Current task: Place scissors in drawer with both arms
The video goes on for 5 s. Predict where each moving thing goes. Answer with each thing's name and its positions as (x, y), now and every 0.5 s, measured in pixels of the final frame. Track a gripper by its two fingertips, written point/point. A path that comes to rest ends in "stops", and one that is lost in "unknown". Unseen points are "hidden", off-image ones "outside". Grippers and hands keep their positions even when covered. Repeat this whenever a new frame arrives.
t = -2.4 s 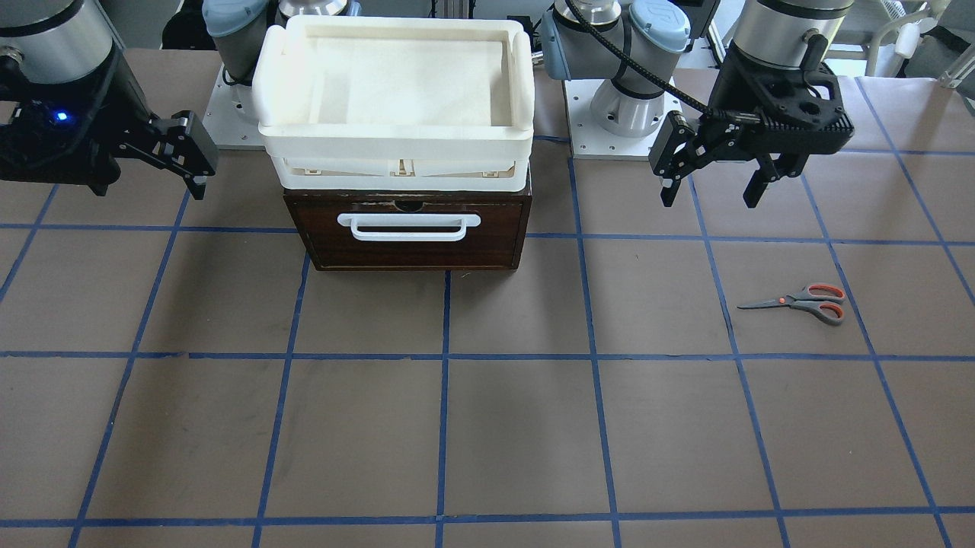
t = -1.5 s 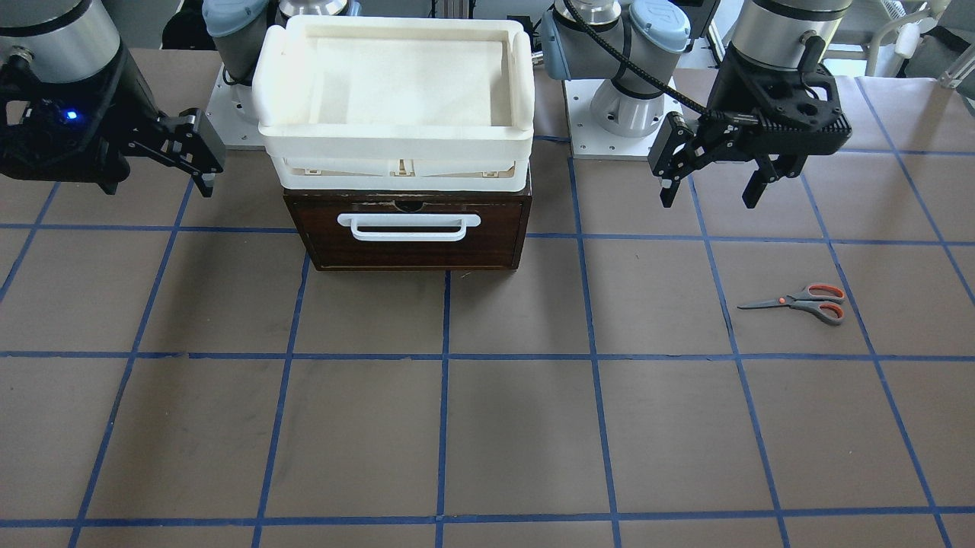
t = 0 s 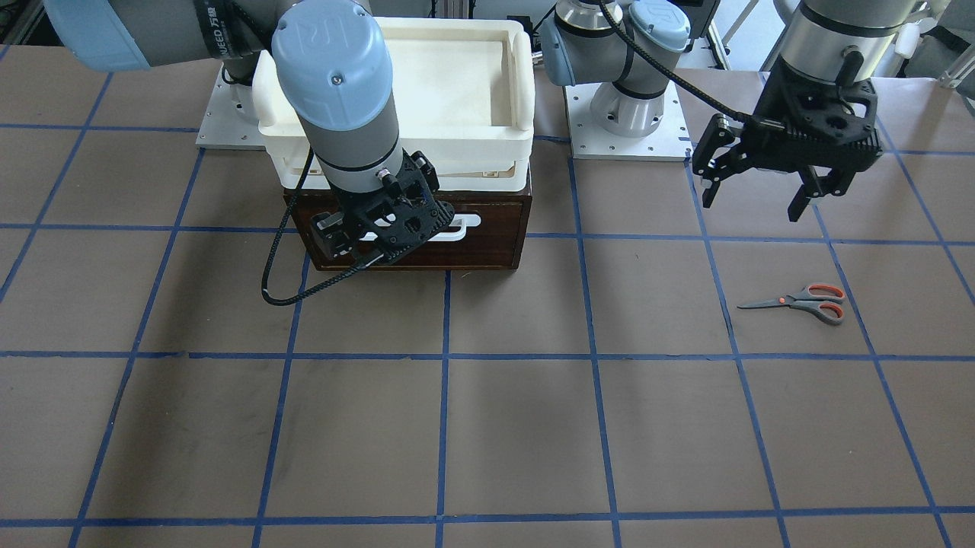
scissors with orange-grey handles: (803, 303) (803, 303) (803, 303) (803, 303) (803, 303) (803, 303) (803, 303) (802, 302) (802, 301) (801, 300) (827, 304)
robot's left gripper: (782, 218)/(704, 206) (833, 229)/(763, 200) (852, 241)/(804, 197) (846, 291)/(821, 242) (829, 318)/(814, 272) (806, 315)/(795, 271) (798, 318)/(787, 275) (796, 319)/(785, 277) (796, 319)/(787, 280) (794, 312)/(790, 294) (815, 318)/(810, 300)
robot's right gripper: (414, 215)/(357, 252) (403, 216)/(373, 273) (401, 227)/(394, 289) (383, 238)/(391, 299) (404, 231)/(413, 290) (418, 227)/(421, 285) (415, 226)/(417, 284) (411, 224)/(411, 281) (408, 225)/(407, 281) (410, 231)/(409, 287) (412, 248)/(412, 305)

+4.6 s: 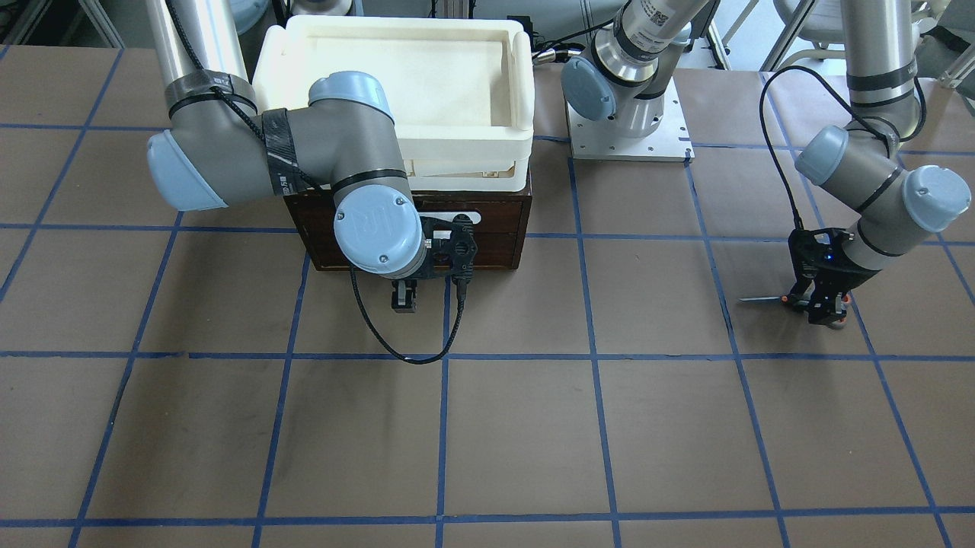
scissors with orange-grey handles: (801, 300) (833, 305) (864, 311) (828, 321) (771, 332) (705, 337) (625, 315) (562, 285) (508, 261) (487, 258) (466, 255)
wooden drawer with white handle: (410, 192) (409, 205) (408, 219) (408, 234) (408, 250) (407, 264) (405, 271) stops
robot's left gripper: (795, 312)/(791, 295) (822, 319)/(817, 302) (857, 324)/(850, 306) (888, 335)/(877, 311) (823, 352)/(809, 327) (716, 354)/(702, 328) (623, 329)/(613, 304) (559, 300)/(551, 275) (496, 271)/(492, 247) (482, 262)/(478, 238) (470, 265)/(467, 241)
robot's right gripper: (410, 234)/(410, 290) (412, 252)/(412, 308) (411, 281)/(409, 339) (402, 314)/(401, 374) (404, 334)/(403, 396) (404, 346)/(403, 410) (402, 359)/(401, 423) (400, 364)/(398, 429) (396, 354)/(394, 420) (357, 314)/(349, 385) (266, 235)/(236, 311)

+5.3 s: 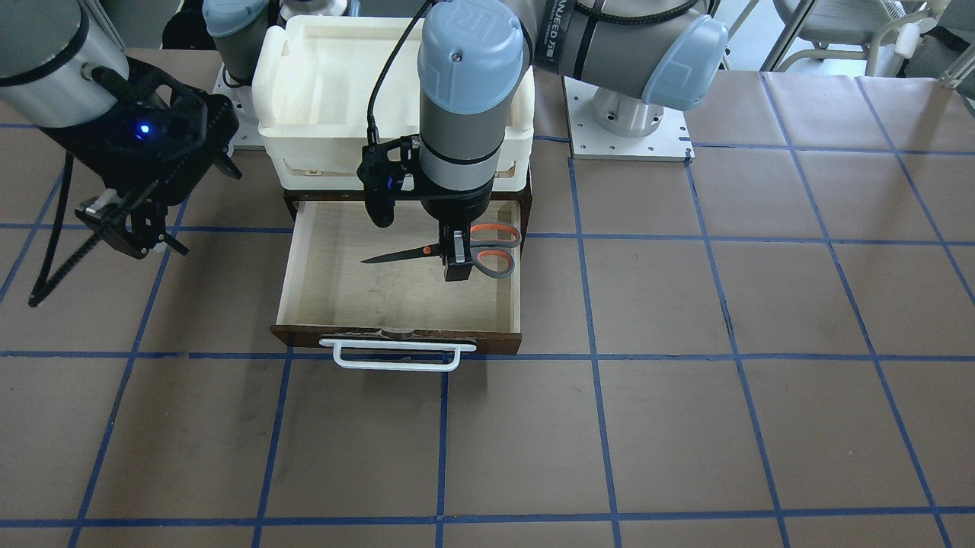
scissors with orange-grey handles: (454, 253) (432, 268) (426, 272) (422, 274) stops
robot's left gripper: (449, 266)/(446, 243) (428, 282)/(425, 259) (414, 273)/(412, 251) (411, 269)/(409, 247) (412, 275)/(408, 234) (412, 276)/(406, 220) (440, 285)/(419, 228) (557, 268)/(499, 225) (695, 203)/(617, 177) (751, 194)/(667, 186) (751, 194)/(668, 188)
robot's right gripper: (235, 179)/(184, 248) (218, 171)/(133, 210) (200, 222)/(103, 236) (219, 254)/(125, 259) (227, 260)/(135, 263) (247, 261)/(159, 262) (260, 260)/(175, 257) (256, 253)/(171, 248) (248, 211)/(163, 204) (253, 174)/(171, 165) (252, 158)/(170, 146)

